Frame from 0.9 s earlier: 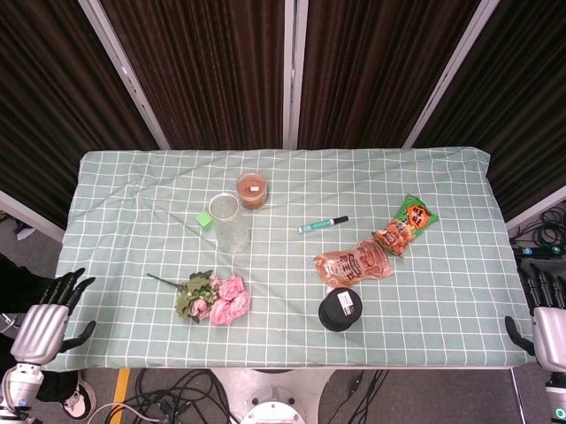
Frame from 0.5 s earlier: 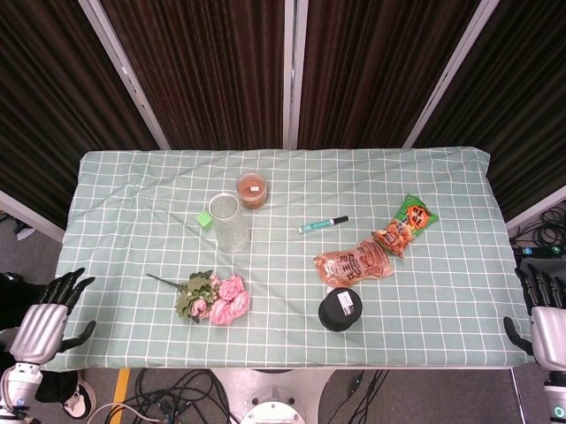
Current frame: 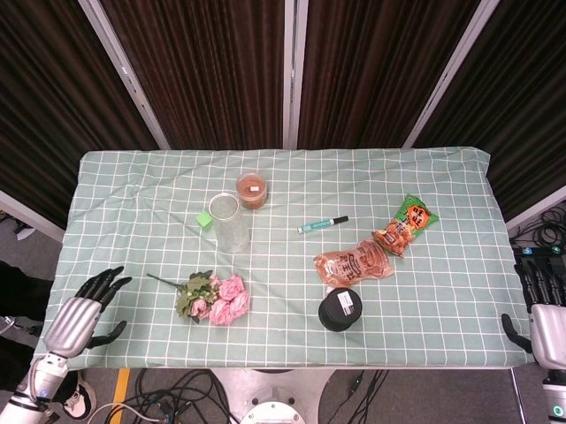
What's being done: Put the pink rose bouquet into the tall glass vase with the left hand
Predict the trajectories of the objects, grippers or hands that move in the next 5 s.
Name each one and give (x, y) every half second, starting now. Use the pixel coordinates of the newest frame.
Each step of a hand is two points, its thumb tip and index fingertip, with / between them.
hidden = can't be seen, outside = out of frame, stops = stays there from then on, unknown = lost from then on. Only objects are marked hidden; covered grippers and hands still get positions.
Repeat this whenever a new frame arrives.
pink rose bouquet: (210, 298) (210, 298) (210, 298) (210, 298) (210, 297) (210, 297) (209, 297) (200, 299) (177, 269) (157, 220) (156, 185)
left robot hand: (125, 322)/(132, 278) (172, 314)/(187, 274) (204, 316)/(219, 275) (222, 327)/(242, 288) (219, 322)/(239, 283) (221, 321)/(242, 281) (225, 319)/(244, 284) (219, 315)/(232, 290) (191, 281)/(199, 254) (159, 235)/(159, 203) (153, 198)/(139, 165)

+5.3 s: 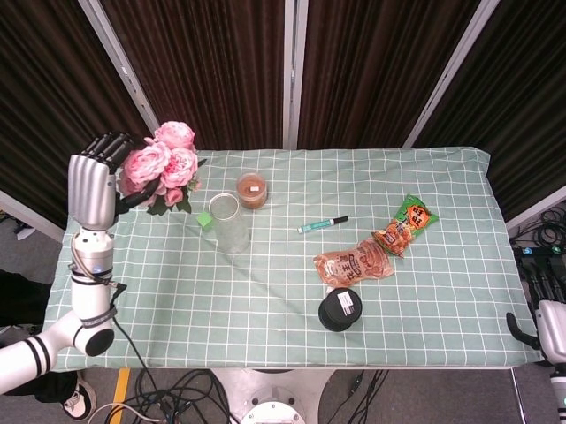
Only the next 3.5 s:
pink rose bouquet: (162, 170) (195, 160) (198, 164) (198, 177) (204, 192) (210, 193) stops
left robot hand: (158, 181)/(135, 148) (191, 172)/(175, 134) (194, 174)/(178, 134) (195, 180)/(182, 145) (200, 193)/(193, 163) (203, 200)/(201, 163) (188, 195)/(179, 147) (162, 193)/(141, 141)

